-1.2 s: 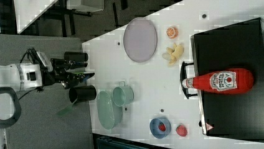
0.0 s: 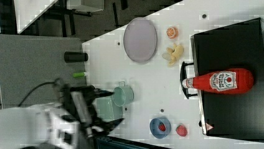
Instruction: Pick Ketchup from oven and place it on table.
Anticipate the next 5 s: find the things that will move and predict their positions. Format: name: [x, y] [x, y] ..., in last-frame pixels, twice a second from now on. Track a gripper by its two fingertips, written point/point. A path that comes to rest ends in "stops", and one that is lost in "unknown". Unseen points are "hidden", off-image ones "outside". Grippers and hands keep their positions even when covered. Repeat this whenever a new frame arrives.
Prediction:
red plush ketchup bottle: [221, 82] [221, 82] [221, 82] [222, 82] [221, 82] [220, 82] [197, 76] [127, 71] [90, 72] [122, 85] [142, 88]
black two-finger gripper: [114, 93]/[124, 119] [164, 81]/[173, 110] [203, 76]/[207, 106] [221, 72]/[223, 100] [223, 70]/[225, 98] [223, 70]/[224, 96] [199, 64]/[200, 88] [128, 62]/[134, 77] [90, 65]/[99, 75] [122, 80]/[129, 89] [142, 82]/[148, 93]

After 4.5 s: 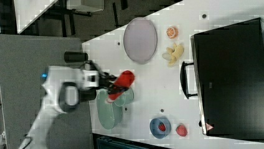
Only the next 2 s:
red plush ketchup bottle: [121, 85] [141, 88] [159, 91] [159, 90] [158, 89]
black two-finger gripper: [121, 79]/[129, 88] [141, 82]/[147, 93] [155, 83]/[160, 96] [105, 77]/[111, 95] [63, 72]/[70, 95]

